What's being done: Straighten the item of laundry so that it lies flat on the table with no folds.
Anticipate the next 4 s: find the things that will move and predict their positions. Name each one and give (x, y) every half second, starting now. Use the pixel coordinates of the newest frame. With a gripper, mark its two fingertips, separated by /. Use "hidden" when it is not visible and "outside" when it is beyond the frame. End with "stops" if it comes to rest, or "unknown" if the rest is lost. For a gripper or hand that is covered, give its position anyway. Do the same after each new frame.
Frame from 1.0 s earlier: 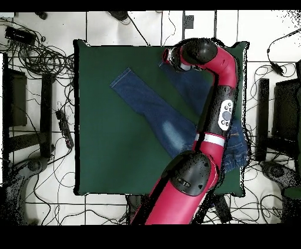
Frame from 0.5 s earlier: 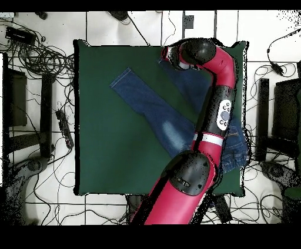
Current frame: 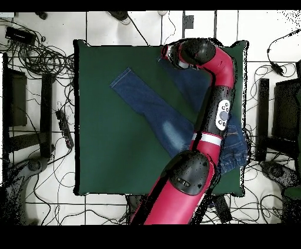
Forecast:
gripper: (164, 54)/(164, 54) (163, 52)/(163, 52) (163, 48)/(163, 48) (163, 43)/(163, 43) (161, 42)/(161, 42) (159, 32)/(159, 32) (155, 28)/(155, 28) (151, 55)/(151, 55) (157, 57)/(157, 57)

